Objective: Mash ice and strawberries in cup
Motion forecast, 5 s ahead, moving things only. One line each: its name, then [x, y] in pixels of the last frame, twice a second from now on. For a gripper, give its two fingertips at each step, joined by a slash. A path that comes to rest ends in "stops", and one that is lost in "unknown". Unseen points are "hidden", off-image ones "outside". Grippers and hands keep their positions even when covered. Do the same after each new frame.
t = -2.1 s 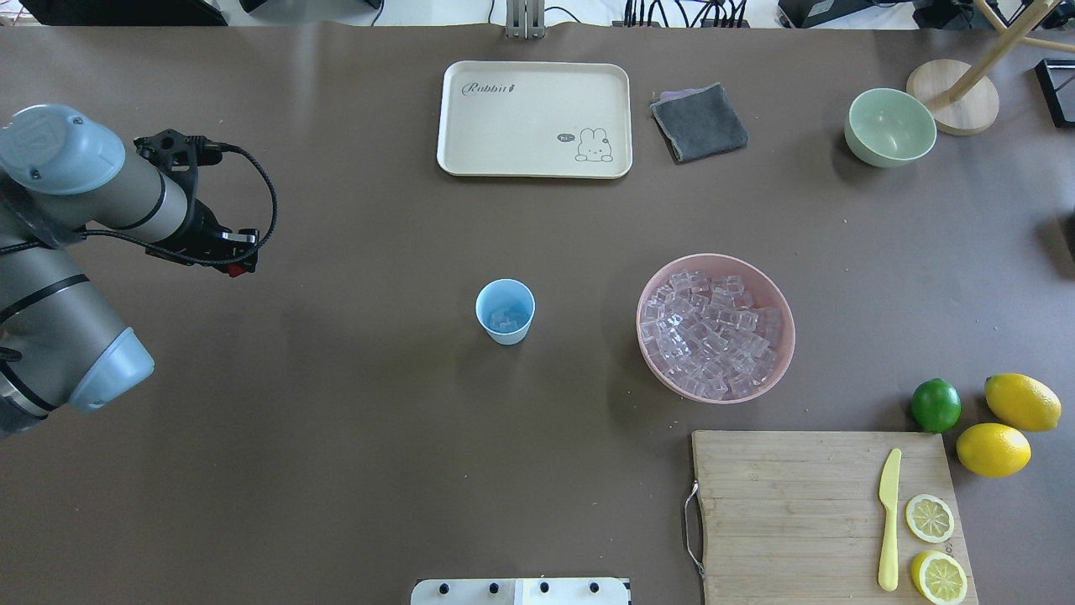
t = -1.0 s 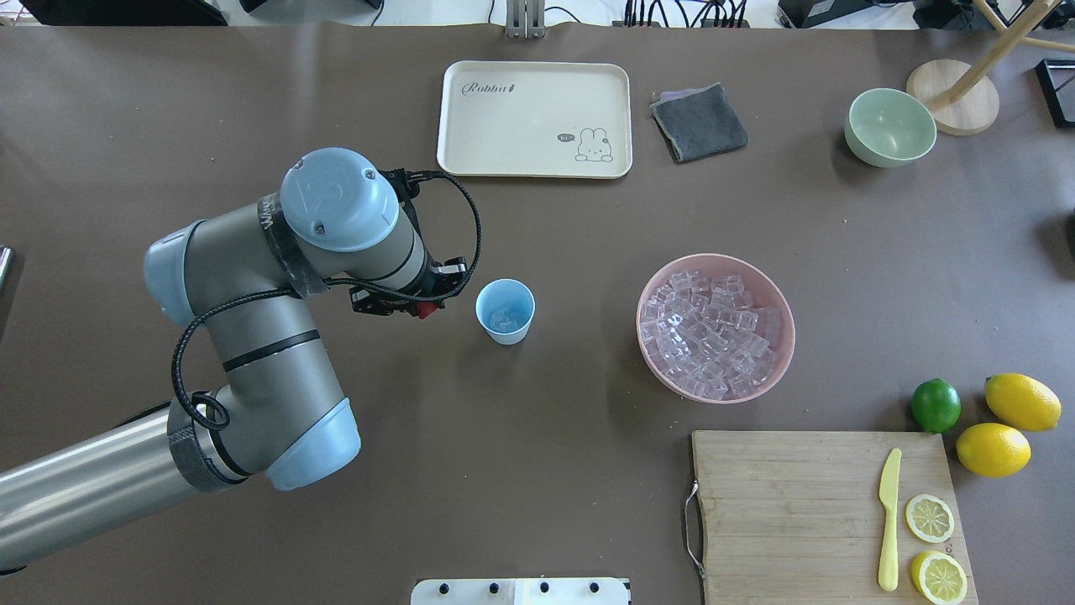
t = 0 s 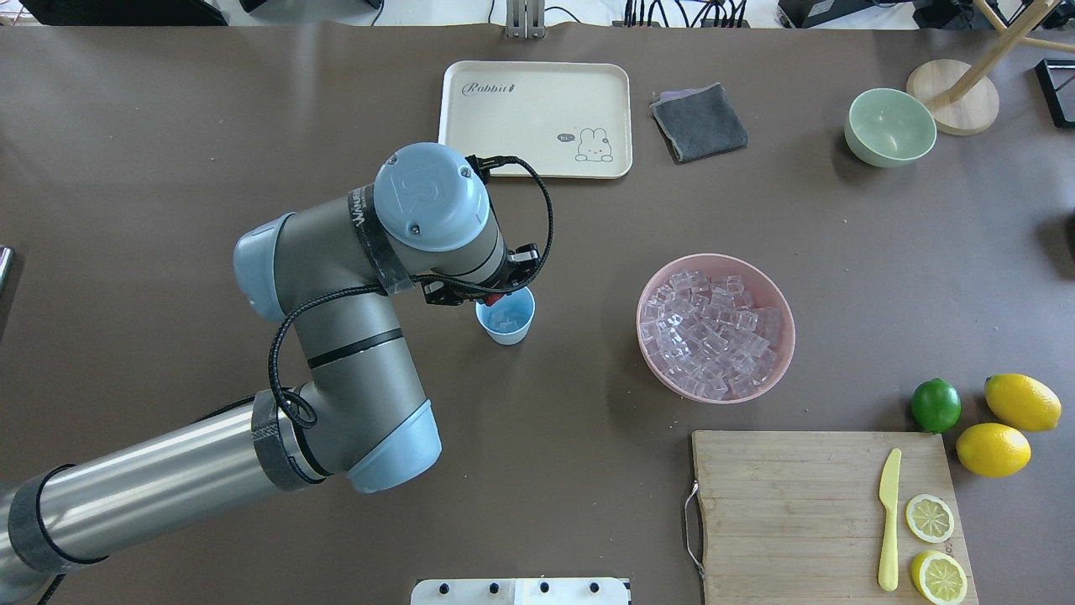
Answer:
red strawberry: [492, 294] [495, 306] [497, 318] stops
robot's left gripper: [485, 301]/[508, 294] [477, 312]/[525, 298] [383, 309]/[449, 293] [202, 261]/[271, 260] [15, 247]/[82, 258] outside outside outside outside/[1, 283] outside/[5, 293] outside/[27, 312]

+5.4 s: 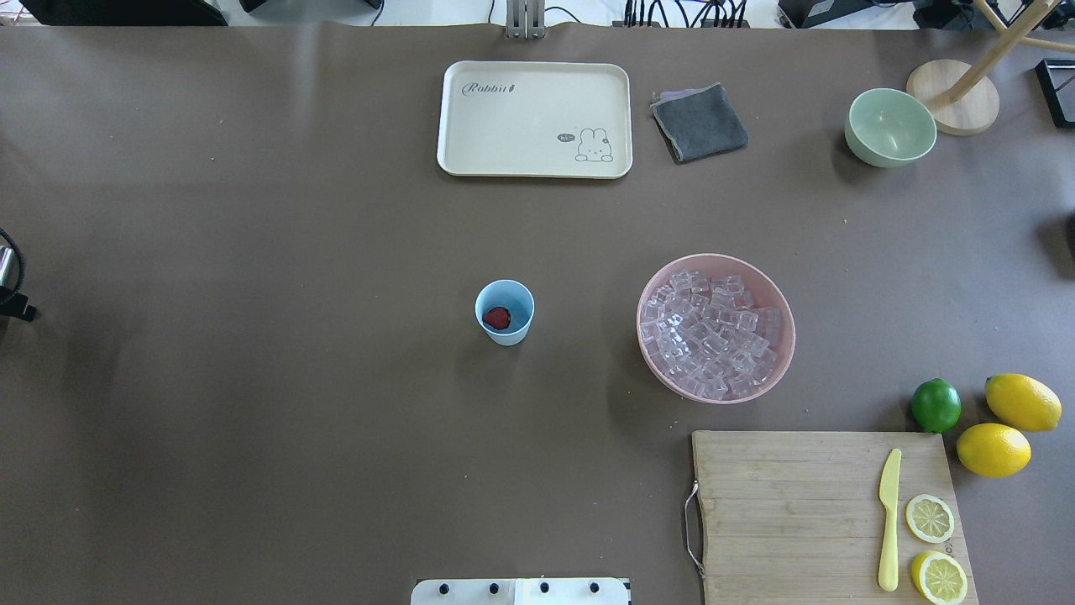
steel muddler with black tip: [3, 269] [3, 269] [6, 271] [26, 235] [55, 171] [135, 126] [261, 142] [373, 174] [478, 203] [476, 207] [482, 217]
robot's left gripper: outside/[30, 319] outside/[17, 320] outside/[7, 308] [16, 254]/[34, 256] [63, 166]/[81, 170] [128, 111]/[145, 111] [292, 143]/[307, 145] [452, 179]/[472, 188] [481, 192]/[500, 202] [479, 190]/[497, 200] [482, 205]/[499, 216]

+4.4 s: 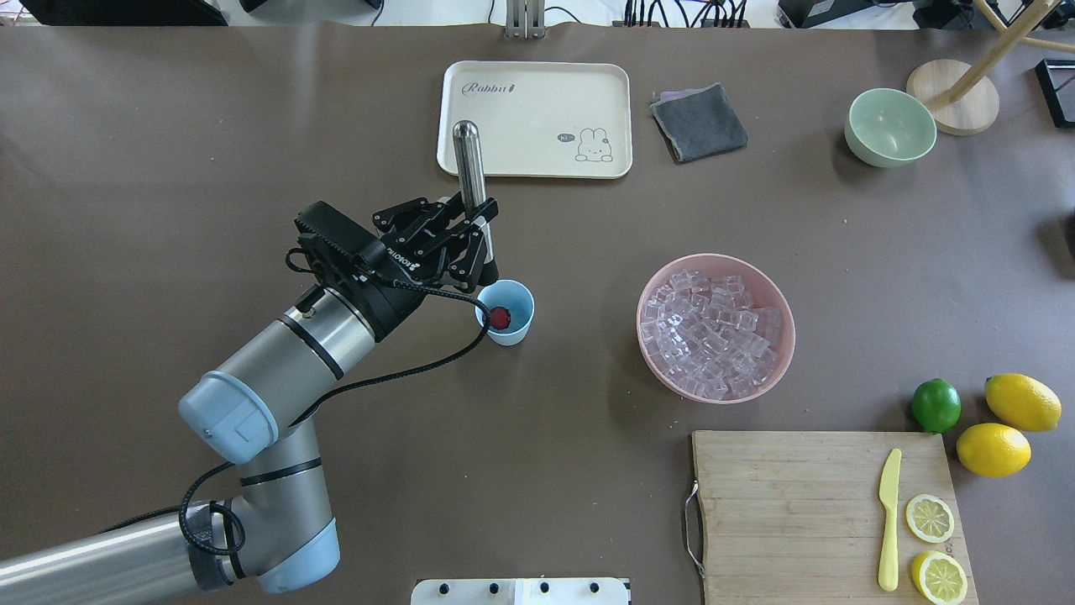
steel muddler with black tip: [475, 205] [480, 214] [496, 232] [499, 256] [501, 254] [499, 237] [497, 263] [502, 242] [457, 219] [390, 203] [256, 218]
robot's left gripper: [478, 192]/[497, 202] [481, 198]/[498, 209] [498, 216]/[515, 227] [501, 238]/[518, 249] [502, 239]/[519, 250] [501, 221]/[519, 232] [498, 246]/[514, 257] [503, 227]/[520, 238] [459, 192]/[475, 196] [385, 216]/[400, 213] [255, 285]/[271, 280]

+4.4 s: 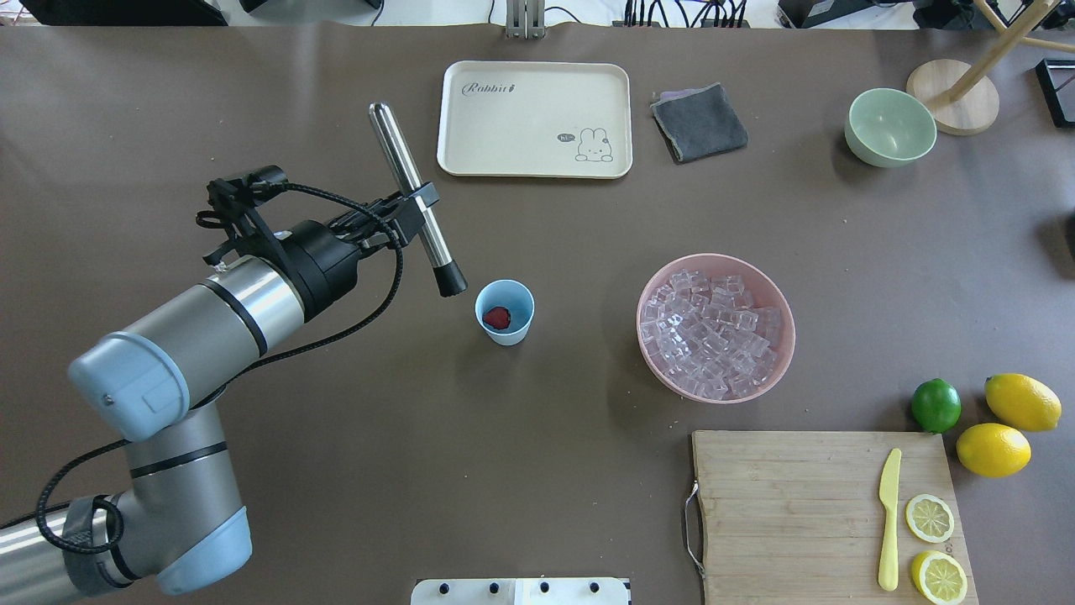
steel muddler with black tip: [418, 200] [285, 215] [151, 229] [17, 244] hidden [2, 272] [3, 284] [3, 294] stops
robot's left gripper: [407, 199]/[423, 197] [289, 282]/[304, 278] [128, 271]/[144, 266] outside/[10, 287] outside outside outside outside outside outside outside

